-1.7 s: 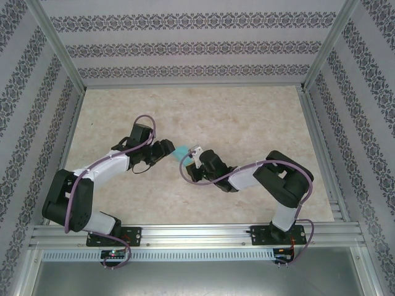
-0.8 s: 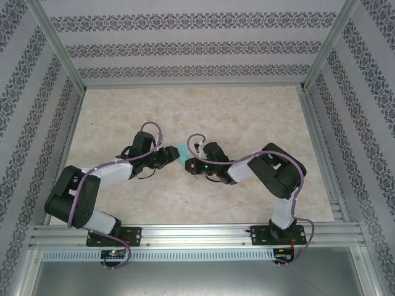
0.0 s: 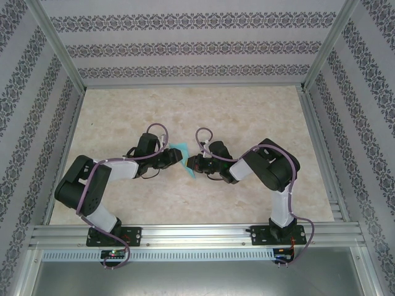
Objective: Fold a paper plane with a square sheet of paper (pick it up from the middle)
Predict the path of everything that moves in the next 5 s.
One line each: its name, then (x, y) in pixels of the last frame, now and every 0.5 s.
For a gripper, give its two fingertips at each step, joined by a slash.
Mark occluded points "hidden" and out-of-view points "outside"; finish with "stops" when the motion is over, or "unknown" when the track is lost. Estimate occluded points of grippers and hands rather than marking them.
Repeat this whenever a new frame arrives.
robot's left gripper: (178, 160)/(183, 157) (180, 160)/(184, 157) (182, 159)/(185, 157) (182, 159)/(185, 158) (182, 160)/(184, 158) (183, 159)/(185, 158) (183, 159)/(185, 158) (183, 154)/(186, 153) (185, 157)/(188, 156) (186, 161)/(188, 160) (186, 161)/(188, 161)
robot's right gripper: (185, 164)/(185, 164) (186, 164)/(186, 164) (185, 164)/(186, 164) (184, 163)/(186, 164) (186, 165)/(188, 166) (188, 167)/(191, 168) (189, 169)/(190, 170) stops

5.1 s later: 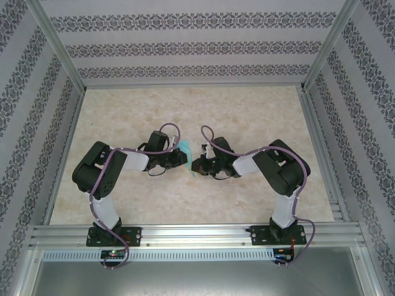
robot's right gripper: (190, 170)/(190, 170) (190, 170)/(191, 171) (191, 173)/(192, 173) (189, 167)/(190, 167) (188, 171)/(189, 171) (188, 172)/(189, 173) (189, 173)/(190, 173) (192, 175)/(193, 175) (195, 178)/(196, 178) (189, 175)/(190, 175) (195, 178)/(196, 178)

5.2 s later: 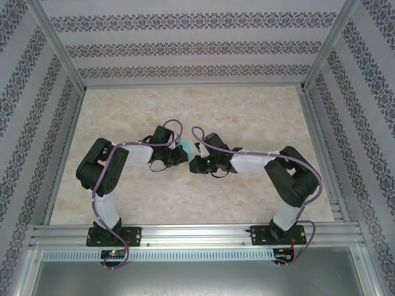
turquoise folded paper: (186, 154) (186, 154) (191, 159) stops
robot's left gripper: (186, 161)/(187, 161) (187, 161)/(189, 160) (185, 163)/(187, 162) (186, 163)/(188, 162) (186, 162)/(188, 162) (189, 157)/(192, 156) (190, 158)/(192, 157) (189, 157)/(191, 157) (186, 154)/(188, 154) (182, 150)/(184, 150) (175, 144)/(177, 143)
robot's right gripper: (189, 170)/(190, 170) (190, 171)/(190, 171) (195, 178)/(196, 178) (196, 178)/(197, 178) (192, 169)/(193, 169) (194, 170)/(195, 171) stops

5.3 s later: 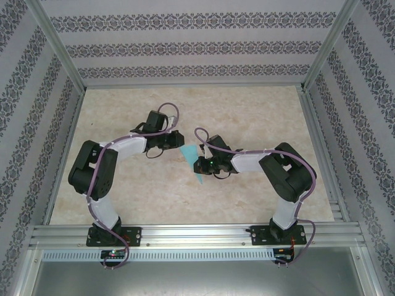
robot's left gripper: (182, 143)/(184, 142) (186, 152)/(187, 152) (180, 148)/(181, 148) (177, 142)/(179, 142) (189, 155)/(190, 155) (188, 156)/(189, 155) (189, 156)/(190, 156) (188, 153)/(192, 152) (186, 150)/(199, 150) (186, 157)/(198, 159) (188, 157)/(189, 157)
robot's right gripper: (195, 171)/(196, 171) (195, 171)/(196, 171) (195, 172)/(196, 172) (196, 172)/(197, 173) (197, 173)/(198, 173) (198, 176)/(199, 176) (201, 183)/(202, 183) (210, 183)/(216, 183) (223, 159)/(239, 165) (226, 162)/(243, 169) (227, 162)/(244, 170)

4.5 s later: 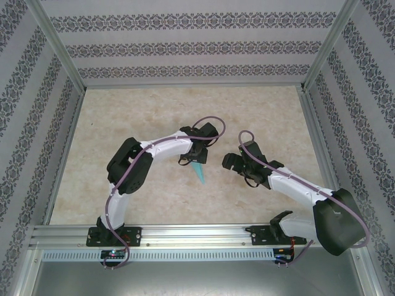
turquoise folded paper: (194, 160) (194, 160) (199, 158) (203, 155) (199, 159) (195, 162) stops
robot's left gripper: (187, 157)/(199, 159) (187, 156)/(190, 157) (189, 148)/(189, 148) (195, 150)/(196, 150) (194, 152)/(194, 152) (187, 158)/(187, 157) (184, 160)/(184, 160) stops
robot's right gripper: (226, 162)/(243, 169) (227, 162)/(244, 169) (227, 160)/(244, 168) (226, 157)/(242, 165) (214, 161)/(221, 165) (197, 158)/(203, 161) (192, 160)/(199, 162) (188, 158)/(197, 160) (191, 163)/(202, 165) (187, 168)/(199, 170) (189, 167)/(202, 169)

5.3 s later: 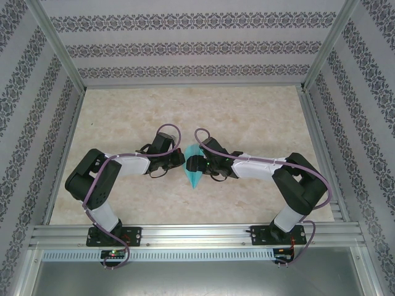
robot's right gripper: (189, 166)/(202, 169) (189, 165)/(202, 166) (186, 169)/(198, 172) (186, 170)/(195, 172) (183, 170)/(192, 172) (185, 170)/(196, 171) (185, 170)/(193, 170) (186, 170)/(196, 171) (189, 164)/(199, 165) (188, 167)/(198, 168) (186, 173)/(196, 173)

